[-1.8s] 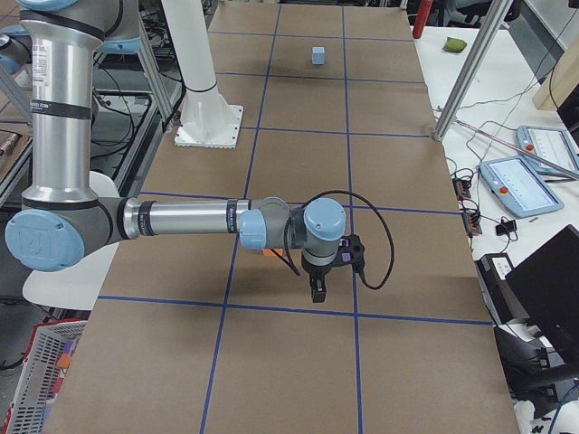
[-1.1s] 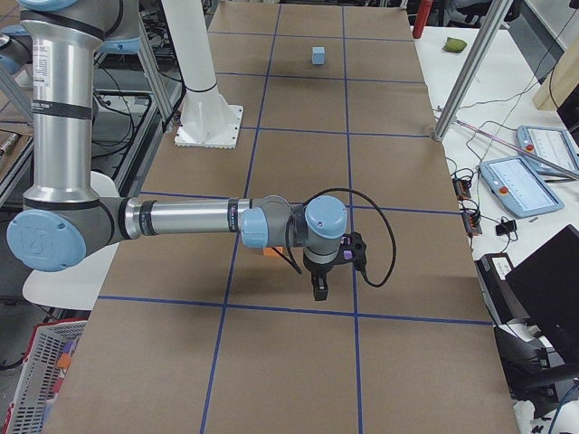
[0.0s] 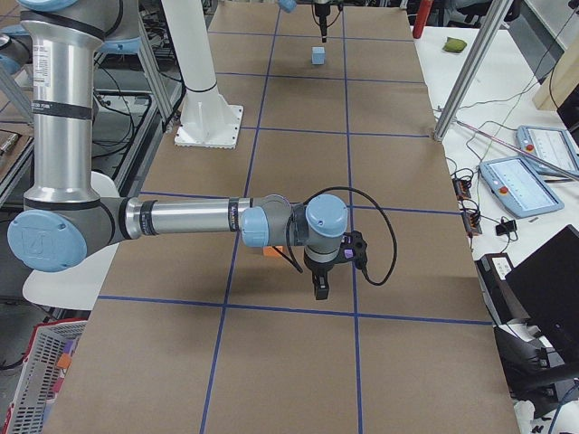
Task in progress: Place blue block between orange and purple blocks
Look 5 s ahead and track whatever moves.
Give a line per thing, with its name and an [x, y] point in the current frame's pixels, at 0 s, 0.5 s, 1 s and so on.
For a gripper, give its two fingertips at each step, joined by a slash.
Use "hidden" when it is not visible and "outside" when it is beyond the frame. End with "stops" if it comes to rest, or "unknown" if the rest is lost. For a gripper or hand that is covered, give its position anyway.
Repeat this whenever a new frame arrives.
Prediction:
light blue block: [318, 56] [318, 56] [318, 56] [319, 57] [319, 63] [319, 68] [320, 78] [323, 105] [324, 123] [322, 127] [321, 128]
robot's left gripper: [322, 38]/[323, 46] [318, 46]/[318, 55] [315, 51]/[314, 61] [314, 54]/[314, 63] [315, 56]/[314, 62] [318, 53]/[318, 60] [312, 84]/[313, 90] [318, 115]/[320, 122] [317, 125]/[318, 132] [317, 124]/[318, 135] [325, 110]/[327, 121]
robot's right gripper: [314, 263]/[319, 293] [314, 263]/[319, 293] [314, 263]/[318, 294] [314, 264]/[318, 295] [314, 263]/[318, 294] [315, 262]/[320, 292] [320, 258]/[325, 288] [318, 259]/[323, 290] [326, 247]/[331, 278] [349, 188]/[352, 216] [350, 120]/[351, 145]

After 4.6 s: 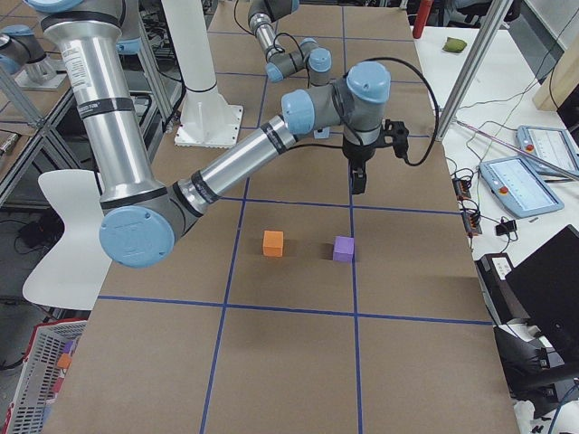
light blue block: [321, 128] [321, 128] [321, 128] [321, 128] [321, 128] [321, 128] [323, 128] [328, 126] [334, 124] [343, 142] [336, 186]
robot's left gripper: [318, 122]/[318, 134] [329, 102]/[331, 112] [336, 68]/[338, 76] [333, 39]/[334, 47] [334, 20]/[333, 29] [333, 15]/[331, 24] [333, 16]/[330, 25] [333, 16]/[330, 25] [336, 9]/[332, 18] outside/[335, 4] outside/[331, 2]
robot's right gripper: [352, 166]/[355, 193] [347, 108]/[347, 132] [328, 81]/[328, 100] [323, 84]/[324, 99] [325, 104]/[327, 117] [323, 115]/[326, 128] [321, 123]/[324, 136] [321, 126]/[322, 134] [326, 115]/[328, 124] [342, 137]/[343, 148] [333, 189]/[335, 202]

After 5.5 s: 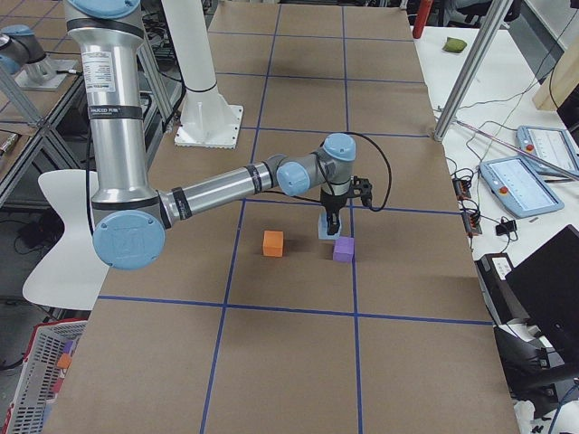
light blue block: [329, 227] [320, 235] [314, 240] [310, 244] [305, 247] [305, 248] [305, 248] hidden hidden hidden hidden
robot's left gripper: outside/[330, 3] outside/[331, 3] outside/[332, 3] outside/[332, 3] outside/[332, 3] outside/[332, 3] outside/[331, 3] outside/[329, 3] outside/[319, 1] stops
robot's right gripper: [329, 220]/[331, 234] [322, 228]/[323, 241] [314, 238]/[315, 251] [309, 242]/[309, 254] [306, 237]/[307, 257] [313, 221]/[314, 243] [328, 217]/[334, 243] [319, 255]/[326, 286] [303, 279]/[308, 312] [299, 283]/[303, 317] [300, 282]/[303, 316]

